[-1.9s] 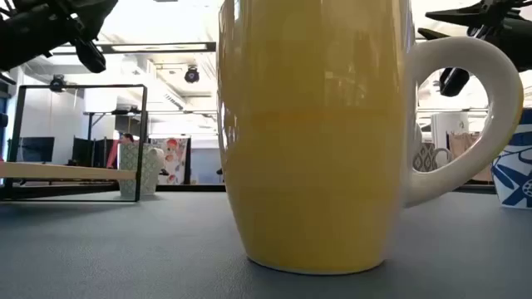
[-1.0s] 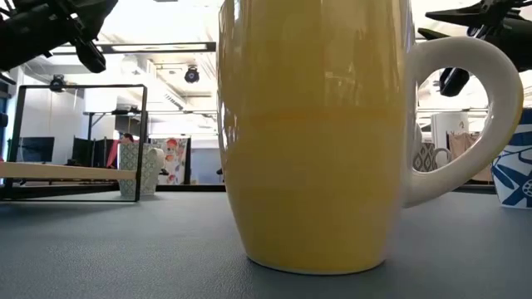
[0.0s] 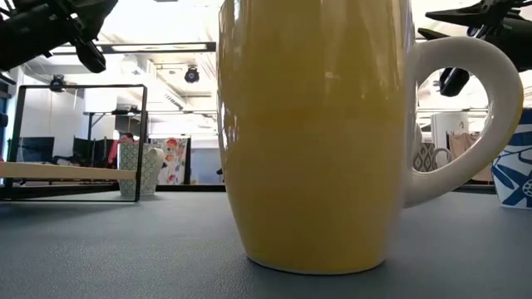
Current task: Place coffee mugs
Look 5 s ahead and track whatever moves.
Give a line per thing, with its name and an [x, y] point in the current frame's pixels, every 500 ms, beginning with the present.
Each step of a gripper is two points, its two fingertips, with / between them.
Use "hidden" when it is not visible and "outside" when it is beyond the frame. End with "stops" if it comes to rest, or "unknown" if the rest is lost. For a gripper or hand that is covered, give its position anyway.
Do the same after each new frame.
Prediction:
robot's left gripper: [113, 10]/[113, 10] [113, 10]/[113, 10] [113, 10]/[113, 10] [113, 9]/[113, 9] [117, 8]/[117, 8] [139, 47]/[139, 47] [136, 76]/[136, 76] [139, 113]/[144, 111] [132, 139]/[139, 139] [136, 159]/[141, 160] [141, 164]/[142, 165]

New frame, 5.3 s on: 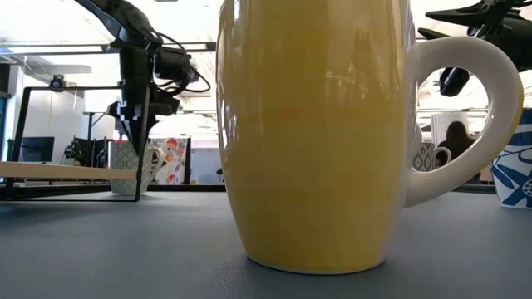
pale green patterned mug: [133, 167] [145, 148] [183, 104] [176, 59] [78, 60] [0, 75] hidden hidden hidden hidden hidden
robot's left gripper: [141, 163]/[141, 163] [154, 139]/[154, 139] [181, 94]/[181, 94] [165, 45]/[164, 44] [39, 37]/[38, 36] outside outside outside outside stops

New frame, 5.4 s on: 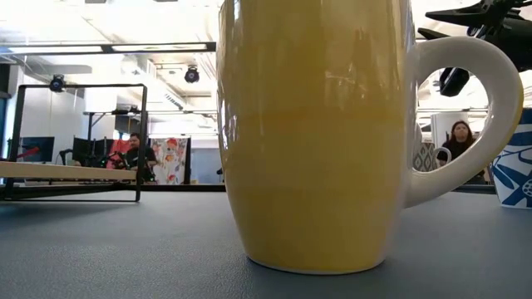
yellow mug: [332, 126] [332, 126] [332, 126] [332, 126] [332, 126] [332, 126] [332, 126] [332, 126] [328, 123] [321, 120] [315, 116]
robot's left gripper: outside outside outside outside outside outside outside [206, 28]/[208, 16] [230, 68]/[246, 40] [246, 110]/[268, 89] [245, 130]/[255, 123]

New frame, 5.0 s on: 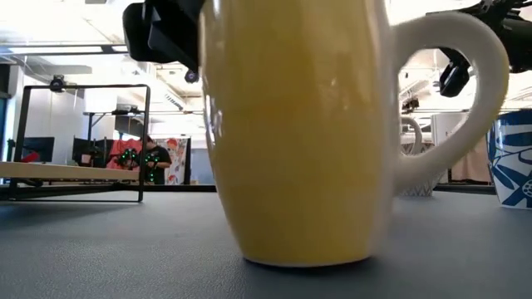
yellow mug: [315, 116] [234, 91] [116, 40] hidden hidden hidden hidden hidden hidden hidden hidden
robot's left gripper: [245, 130]/[255, 123] [227, 106]/[228, 106] [147, 48]/[147, 47] outside outside outside outside outside outside outside outside

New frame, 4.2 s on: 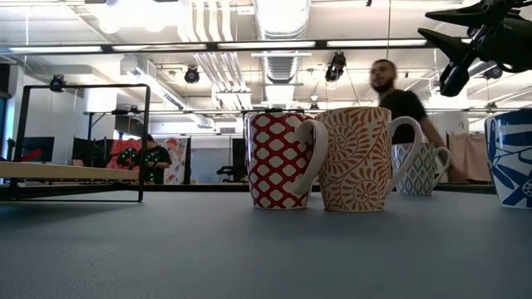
robot's right gripper: [423, 27]/[418, 38] [423, 27]/[418, 38] [423, 27]/[418, 38] [423, 27]/[418, 38] [423, 27]/[418, 38] [423, 27]/[418, 38] [423, 27]/[418, 38] [423, 27]/[418, 38] [423, 27]/[418, 38] [421, 30]/[417, 40] [416, 58]/[415, 67]

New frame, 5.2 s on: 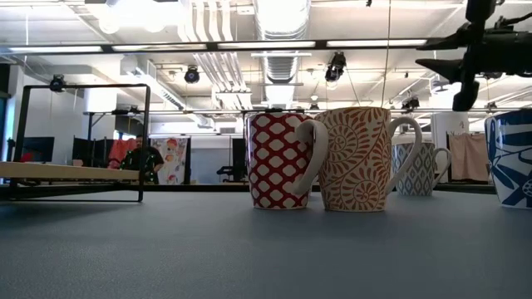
red and white lattice mug: [283, 160] [283, 160] [283, 160] [283, 160] [283, 160] [283, 160] [283, 160] [283, 160] [266, 155] [246, 154] [239, 160]
robot's left gripper: [120, 1]/outside [122, 5]/[122, 2] [122, 5]/[124, 1] [119, 6]/[121, 2] [109, 5]/outside [101, 26]/[102, 22] [95, 27]/[95, 22] stops
robot's right gripper: [416, 59]/[416, 67] [393, 52]/[395, 60] [381, 64]/[386, 72] [345, 72]/[350, 80] [304, 86]/[311, 93] [282, 108]/[290, 115] [276, 114]/[281, 120] [269, 139]/[273, 143] [265, 137]/[266, 137] [260, 138]/[260, 138] [255, 149]/[256, 149]

